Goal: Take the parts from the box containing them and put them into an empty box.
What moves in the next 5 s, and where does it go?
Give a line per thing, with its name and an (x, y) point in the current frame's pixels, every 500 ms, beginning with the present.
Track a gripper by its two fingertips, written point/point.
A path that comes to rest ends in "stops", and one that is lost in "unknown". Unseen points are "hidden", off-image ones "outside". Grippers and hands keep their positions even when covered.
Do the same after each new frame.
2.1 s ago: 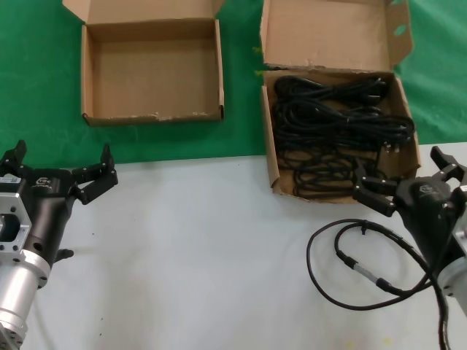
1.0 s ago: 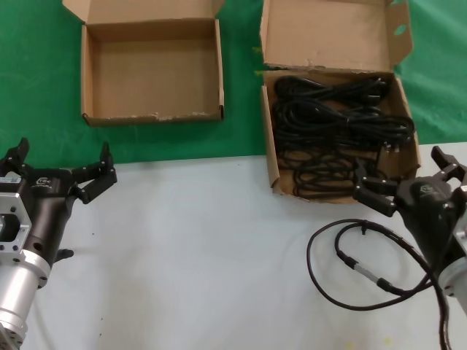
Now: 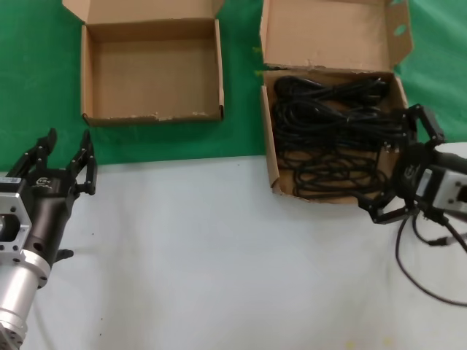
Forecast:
bundled black power cord: (347, 125) (347, 125) (347, 125) (348, 122) (350, 116) (322, 68) (227, 9) (192, 37) (157, 64) (150, 70) (150, 70)
robot's left gripper: (51, 132)/(87, 133) (64, 130)/(76, 131) stops
robot's right gripper: (353, 192)/(380, 115) (352, 176)/(359, 102) (348, 160)/(354, 98) (345, 142)/(347, 105) (345, 121)/(346, 107) (336, 72)/(337, 63) (235, 17)/(235, 7) (166, 26)/(166, 14) (178, 22)/outside (239, 4)/outside (250, 32)/outside

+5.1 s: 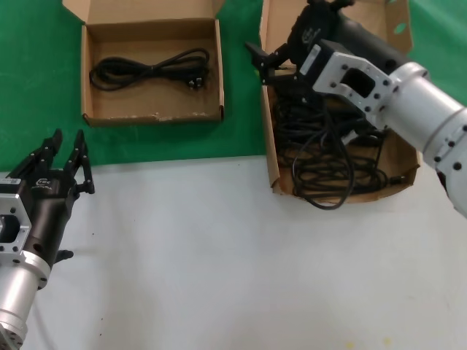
robot's left gripper: (64, 131)/(75, 132) (50, 134)/(86, 135) (32, 140)/(97, 142) (23, 145)/(102, 147) (20, 147)/(103, 149) stops
robot's right gripper: (252, 40)/outside (266, 71)/outside (290, 96)/(361, 41) (320, 125)/(396, 89) (354, 158)/(430, 142) (361, 164)/(436, 152) stops

